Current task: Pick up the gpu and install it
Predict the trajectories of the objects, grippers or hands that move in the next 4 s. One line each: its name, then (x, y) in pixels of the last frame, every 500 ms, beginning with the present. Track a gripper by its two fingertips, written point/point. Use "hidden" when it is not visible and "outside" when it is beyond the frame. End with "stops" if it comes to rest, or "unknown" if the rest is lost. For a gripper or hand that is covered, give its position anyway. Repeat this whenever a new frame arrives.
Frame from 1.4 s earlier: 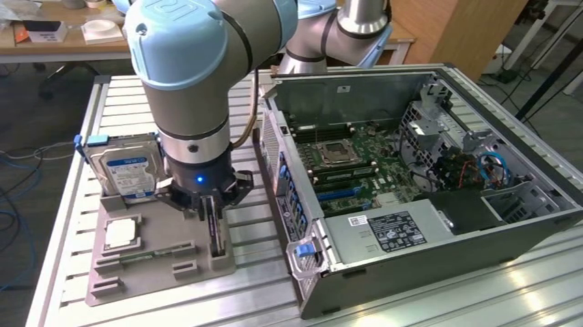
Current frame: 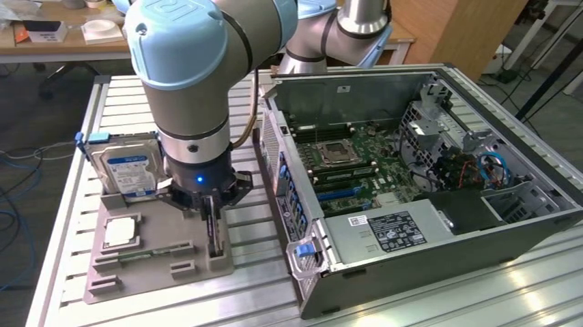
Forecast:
graphics card: (212, 216) (212, 215) (210, 209) (208, 200) (207, 189) (205, 178) (203, 166) (201, 153) (200, 145)
gripper: (217, 215)/(206, 216) (217, 214)/(206, 215) (216, 207)/(205, 208) (215, 199)/(203, 200) (213, 190)/(202, 191) (212, 180)/(200, 181) (211, 170)/(198, 170) (209, 158)/(196, 159) (208, 146)/(194, 147)

